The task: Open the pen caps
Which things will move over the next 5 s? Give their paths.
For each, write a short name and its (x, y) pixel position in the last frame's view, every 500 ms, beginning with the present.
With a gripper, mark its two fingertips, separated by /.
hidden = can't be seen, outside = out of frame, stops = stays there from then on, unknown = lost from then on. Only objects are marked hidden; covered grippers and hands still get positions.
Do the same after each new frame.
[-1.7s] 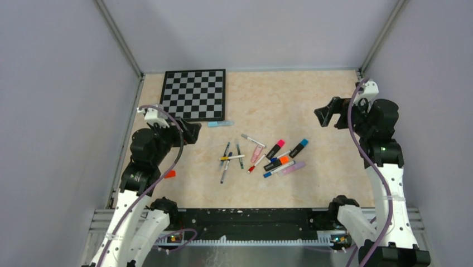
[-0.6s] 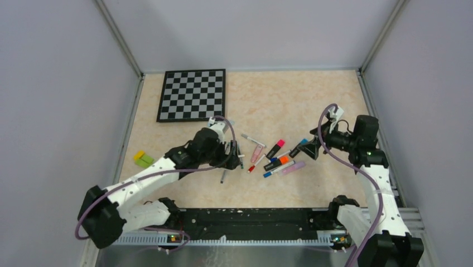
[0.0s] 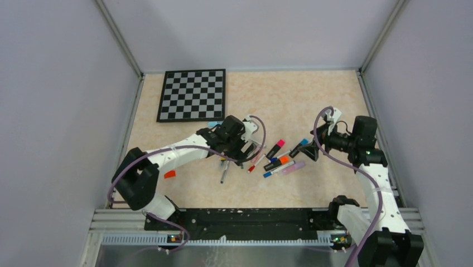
white pen body: hidden hidden hidden hidden (251, 153) (272, 159) (277, 162) (280, 163) stops
yellow pen cap: (224, 159) (224, 159) (224, 159) (227, 159) (244, 159) (265, 170) (272, 173) (275, 173) (276, 170) stops
robot's left gripper: (230, 146)/(244, 160) (235, 150)/(240, 159) (236, 155)/(238, 158) (237, 154)/(237, 154) (254, 148)/(254, 148) (273, 159)/(274, 159) (281, 161)/(281, 161) (283, 160)/(284, 160) (277, 157)/(285, 168) (274, 169)/(279, 179) (277, 172)/(280, 177)
robot's right gripper: (298, 147)/(310, 132) (299, 148)/(311, 133) (299, 148)/(311, 133) (299, 148)/(311, 133) (297, 154)/(305, 137) (287, 160)/(289, 144) (281, 155)/(281, 148) (280, 153)/(280, 152) (280, 153)/(280, 152) stops

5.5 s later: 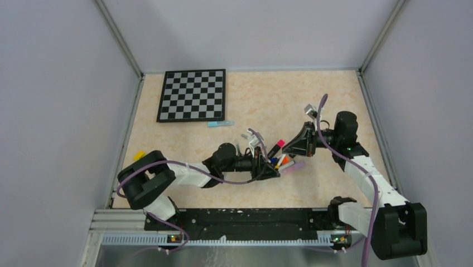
white pen body: (282, 160) (282, 160) (285, 162) (287, 165) (288, 169) (288, 171) (287, 172) (285, 170) (286, 168) (289, 159) (295, 147)
yellow pen cap: (276, 168) (277, 169) (278, 171) (279, 174) (281, 177) (280, 179) (279, 179) (276, 176) (271, 183) (257, 192) (256, 161)
robot's left gripper: (280, 172)/(281, 174) (280, 175)/(280, 175) (276, 182)/(276, 182) (280, 181)/(280, 181) (283, 183)/(283, 183) (283, 184)/(283, 184) (281, 186)/(281, 186) (276, 185)/(276, 185) (274, 187)/(274, 187) (256, 205)/(257, 205) (259, 166)/(259, 166)
robot's right gripper: (282, 149)/(282, 149) (283, 152)/(284, 146) (294, 158)/(293, 135) (293, 169)/(286, 152) (290, 172)/(285, 164) (287, 171)/(286, 169) (287, 171)/(286, 171) (284, 170)/(283, 169) (285, 168)/(284, 167) (291, 154)/(291, 153) (293, 145)/(293, 144)

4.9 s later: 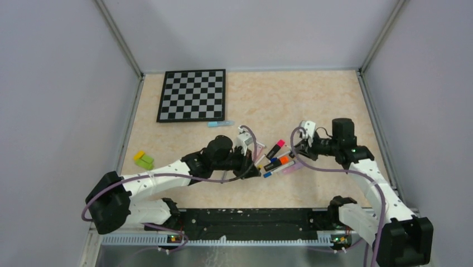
white pen body: (294, 150) (297, 136) (301, 131) (303, 127) (303, 119) hidden hidden (306, 109) stops
yellow pen cap: (259, 170) (247, 136) (251, 119) hidden hidden hidden hidden (246, 111) stops
robot's left gripper: (260, 173)/(260, 173) (248, 136)/(248, 136) (252, 125)/(252, 125) (249, 114)/(249, 114) (242, 111)/(245, 111) (239, 109)/(246, 110) (231, 113)/(246, 118) (216, 139)/(233, 144) (213, 143)/(229, 147) (217, 151)/(232, 154) (218, 160)/(233, 162)
robot's right gripper: (293, 149)/(293, 148) (297, 135)/(298, 134) (300, 132)/(301, 132) (304, 132)/(304, 132) (300, 120)/(301, 120) (300, 112)/(300, 112) (303, 106)/(304, 106) (305, 107)/(307, 107) (306, 110)/(312, 109) (304, 123)/(311, 119) (304, 138)/(312, 130)

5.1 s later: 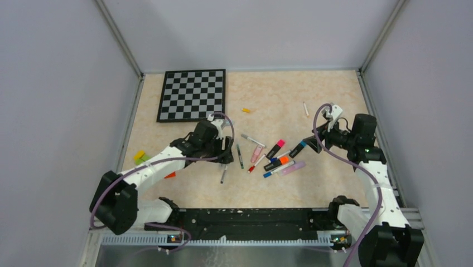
dark green pen: (239, 156) (239, 156) (239, 156) (239, 156) (240, 156) (241, 155) (240, 154) (246, 147) (272, 134) (287, 133) (288, 133)
clear pen cap: (237, 144) (237, 144) hidden hidden hidden hidden hidden hidden (274, 122) (288, 122) (289, 121)
robot's left gripper: (218, 157)/(232, 160) (219, 135)/(232, 138) (233, 147)/(245, 148) (237, 152)/(245, 152) (239, 154)/(243, 154) (239, 152)/(242, 152) (240, 151)/(240, 151) (248, 142)/(248, 142) (275, 131)/(275, 131) (288, 132)/(288, 132) (285, 130)/(291, 132)
robot's right gripper: (304, 139)/(312, 131) (304, 139)/(311, 131) (303, 141)/(311, 132) (303, 141)/(311, 132) (303, 141)/(311, 132) (303, 141)/(311, 132) (303, 142)/(310, 133) (296, 147)/(300, 139) (283, 149)/(284, 143) (281, 144)/(283, 140) (282, 144)/(282, 144)

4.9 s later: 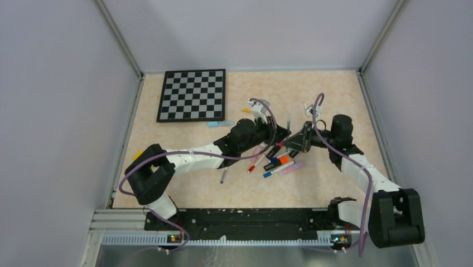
dark green pen: (288, 133) (288, 136) (287, 140) (285, 143) (284, 144) (288, 144) (296, 139) (298, 137) (299, 136) (299, 136) (306, 132)
clear pen cap: (289, 121) (288, 125) (286, 128) (284, 115) (274, 100) (254, 99) (251, 107) hidden hidden hidden (257, 113)
robot's left gripper: (288, 131)/(290, 132) (278, 121)/(291, 134) (289, 128)/(293, 133) (290, 128)/(290, 128) (273, 76)/(273, 76) (256, 93)/(256, 93) (255, 112)/(255, 112) (255, 106)/(255, 106) (255, 113)/(255, 113) (253, 112)/(257, 112) (250, 109)/(257, 110)
robot's right gripper: (282, 143)/(282, 143) (282, 152)/(282, 151) (282, 154)/(282, 154) (281, 152)/(281, 152) (277, 158)/(277, 158) (282, 154)/(282, 153) (294, 146)/(294, 145) (296, 144)/(296, 144) (296, 143)/(296, 143) (296, 143)/(296, 143) (303, 138)/(303, 138)

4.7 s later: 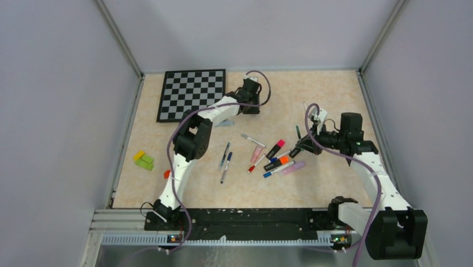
dark green pen: (299, 136) (312, 128) (319, 108) (315, 106) (311, 110) stops
robot's left gripper: (252, 112)/(257, 112) (245, 109)/(255, 111) (217, 124)/(234, 131) (208, 139)/(225, 144) (210, 140)/(227, 145) (215, 142)/(231, 146) (223, 146)/(237, 150) (222, 155)/(238, 155) (217, 150)/(234, 153) (218, 133)/(231, 138) (233, 112)/(238, 122)
robot's right gripper: (297, 143)/(297, 143) (310, 135)/(310, 135) (317, 115)/(318, 115) (314, 113)/(315, 113) (312, 115)/(314, 115) (311, 117)/(315, 116) (312, 119)/(317, 118) (304, 139)/(310, 133) (304, 144)/(312, 137) stops

